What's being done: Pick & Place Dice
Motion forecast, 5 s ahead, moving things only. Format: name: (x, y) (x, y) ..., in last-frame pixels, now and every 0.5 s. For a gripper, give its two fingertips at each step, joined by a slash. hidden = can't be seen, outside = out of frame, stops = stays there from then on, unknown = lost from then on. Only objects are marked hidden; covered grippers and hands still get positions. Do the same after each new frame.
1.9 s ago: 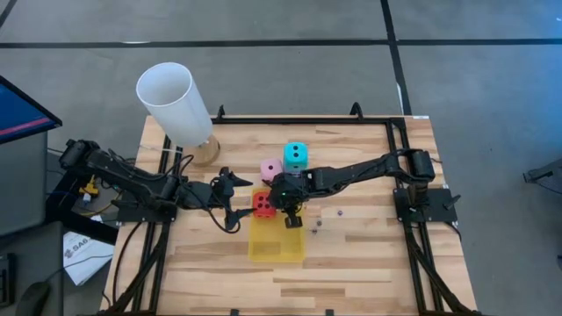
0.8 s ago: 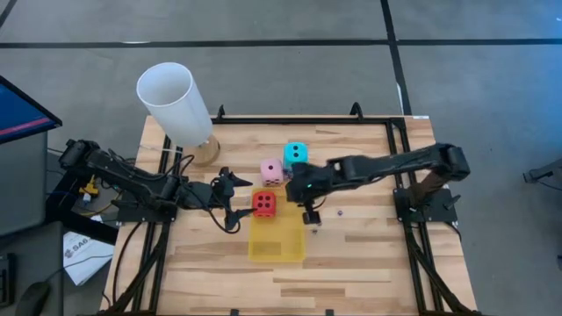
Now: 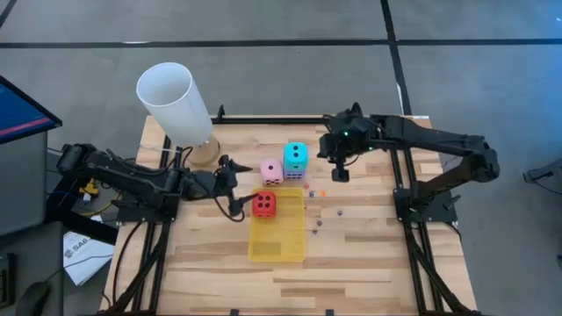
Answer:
robot's left gripper: (253, 170)/(259, 194) (250, 152)/(258, 175) (242, 137)/(254, 156) (243, 135)/(256, 154) (244, 129)/(258, 147) (244, 129)/(258, 147) (245, 129)/(258, 147) (245, 129)/(258, 147) (245, 129)/(259, 147) (259, 144)/(267, 165) (271, 145)/(279, 167)
robot's right gripper: (320, 156)/(320, 156) (330, 146)/(330, 146) (325, 136)/(325, 136) (333, 138)/(333, 138) (329, 137)/(329, 137) (332, 145)/(332, 145) (330, 150)/(330, 150) stops

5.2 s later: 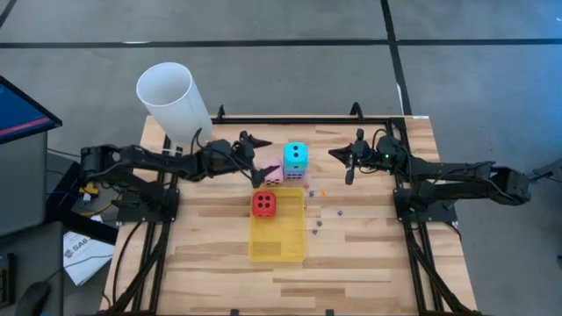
robot's left gripper: (273, 143)/(279, 165) (272, 138)/(280, 159) (272, 137)/(280, 159) (269, 133)/(279, 153) (267, 131)/(278, 150) (267, 131)/(278, 150) (267, 131)/(278, 150) (269, 131)/(280, 151) (277, 131)/(285, 153) (293, 138)/(298, 161) (299, 142)/(302, 164)

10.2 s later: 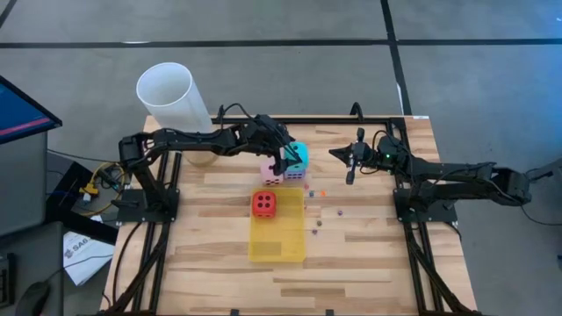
large turquoise die: (295, 156) (295, 156) (295, 156) (295, 156) (295, 154) (294, 151) (292, 166) (289, 181) (285, 191) (277, 199) (270, 211)
robot's left gripper: (295, 141)/(299, 162) (293, 144)/(297, 164) (291, 150)/(295, 169) (293, 149)/(296, 168) (293, 149)/(296, 168) (293, 143)/(296, 163) (292, 157)/(292, 180) (290, 178)/(288, 201) (281, 180)/(283, 203) (279, 187)/(280, 210) (267, 203)/(267, 226)
robot's right gripper: (328, 151)/(328, 151) (328, 151)/(328, 151) (328, 151)/(328, 151) (328, 151)/(328, 151) (328, 151)/(328, 151) (328, 151)/(328, 151) (328, 151)/(328, 151) (328, 151)/(328, 151) (328, 153)/(328, 153) (328, 153)/(328, 153) (324, 162)/(324, 162)

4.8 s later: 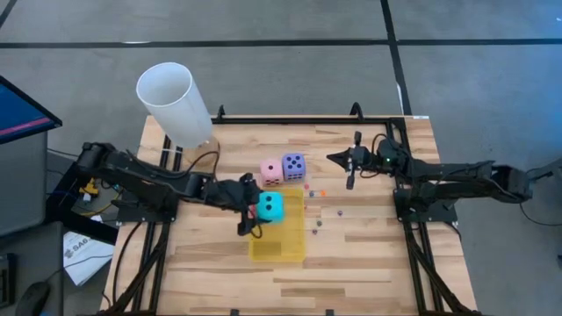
large turquoise die: (270, 207) (271, 216) (273, 225) (274, 233) stops
robot's left gripper: (270, 197)/(270, 220) (266, 211)/(266, 235) (270, 222)/(270, 246) (274, 223)/(274, 247) (273, 219)/(275, 243) stops
robot's right gripper: (326, 157)/(326, 157) (318, 171)/(318, 171) (291, 198)/(291, 198) (289, 212)/(289, 212) (290, 212)/(290, 212) (290, 212)/(290, 212) (279, 217)/(279, 217) (277, 224)/(277, 224) (269, 232)/(269, 232) stops

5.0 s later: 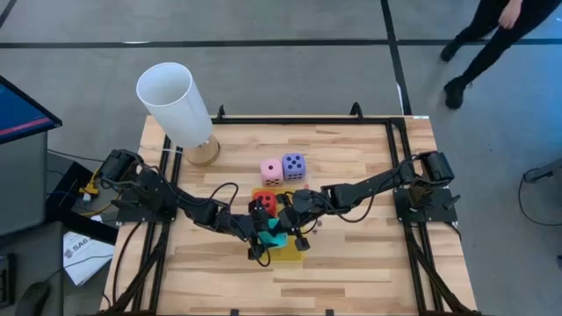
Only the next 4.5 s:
robot's left gripper: (278, 220)/(278, 244) (278, 219)/(278, 244) (277, 219)/(278, 243) (277, 216)/(277, 241) (269, 203)/(269, 230) (268, 186)/(272, 211) (264, 158)/(274, 179) (261, 145)/(271, 166) stops
robot's right gripper: (271, 234)/(271, 234) (271, 234)/(271, 234) (275, 235)/(275, 235) (276, 230)/(276, 230) (283, 217)/(283, 217) (285, 199)/(285, 199) (291, 175)/(291, 175) (297, 159)/(297, 159) (300, 148)/(300, 148) (303, 142)/(303, 142)

